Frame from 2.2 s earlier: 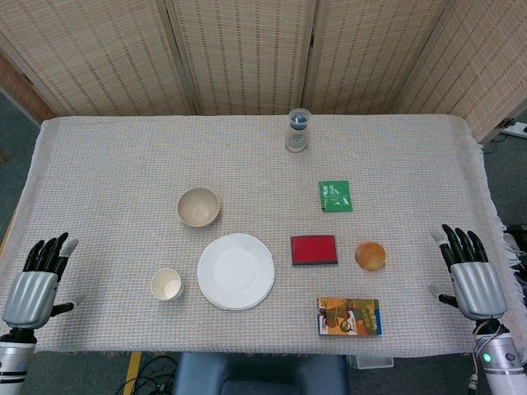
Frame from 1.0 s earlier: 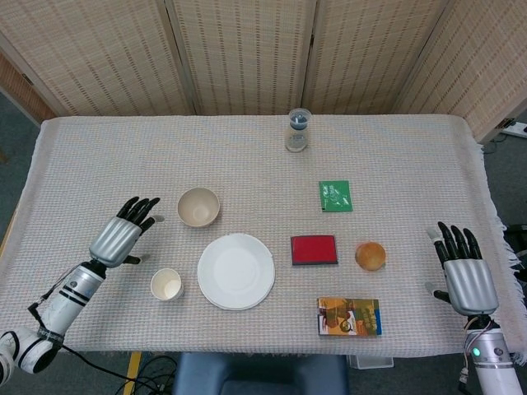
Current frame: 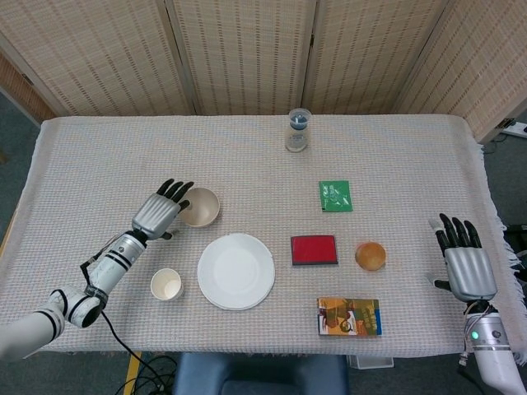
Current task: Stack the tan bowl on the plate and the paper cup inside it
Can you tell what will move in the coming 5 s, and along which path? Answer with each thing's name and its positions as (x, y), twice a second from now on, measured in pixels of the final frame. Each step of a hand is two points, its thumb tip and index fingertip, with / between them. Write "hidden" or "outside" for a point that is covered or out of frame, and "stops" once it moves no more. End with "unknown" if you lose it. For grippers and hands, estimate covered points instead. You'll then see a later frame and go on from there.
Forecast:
tan bowl: (198, 207) (198, 207) (200, 207) (203, 207) (212, 222) (224, 245) (231, 262) (232, 266) stops
left robot hand: (179, 231)/(189, 203) (185, 232)/(196, 209) (191, 229)/(201, 209) (199, 228)/(209, 211) (206, 244)/(217, 228) (217, 268)/(229, 252) (225, 284)/(236, 268) (228, 288)/(239, 273) (230, 290)/(242, 274) (201, 291)/(219, 263) (166, 295)/(190, 251)

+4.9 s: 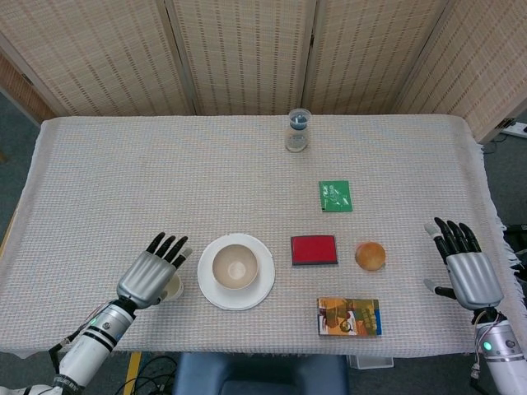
white paper cup: (167, 285) (167, 285) (167, 285) (166, 285) (170, 285) (186, 276) (202, 265) (230, 271) (232, 266) stops
left robot hand: (167, 293)/(191, 249) (158, 305)/(183, 259) (157, 304)/(180, 267) (160, 302)/(180, 269) (164, 300)/(185, 268) (179, 291)/(201, 258) (196, 279)/(219, 246) (225, 286)/(249, 255) (227, 281)/(251, 250) (225, 278)/(249, 248) (224, 280)/(248, 247)
right robot hand: (425, 281)/(426, 225) (424, 283)/(424, 226) (425, 283)/(425, 226) (424, 284)/(424, 227) (426, 284)/(427, 228) (427, 283)/(427, 226) (427, 282)/(428, 226) (430, 280)/(433, 223) (432, 280)/(436, 222) stops

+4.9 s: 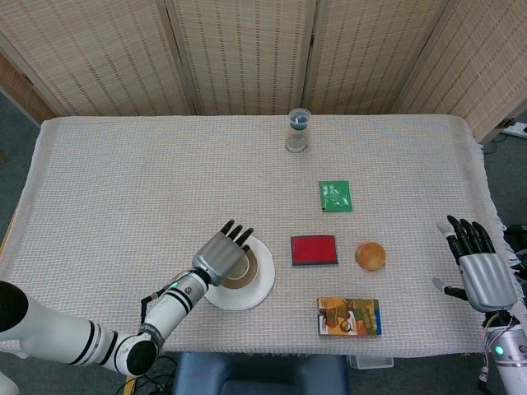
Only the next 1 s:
left robot hand: (226, 279)/(249, 249) (216, 284)/(247, 240) (163, 262)/(175, 207)

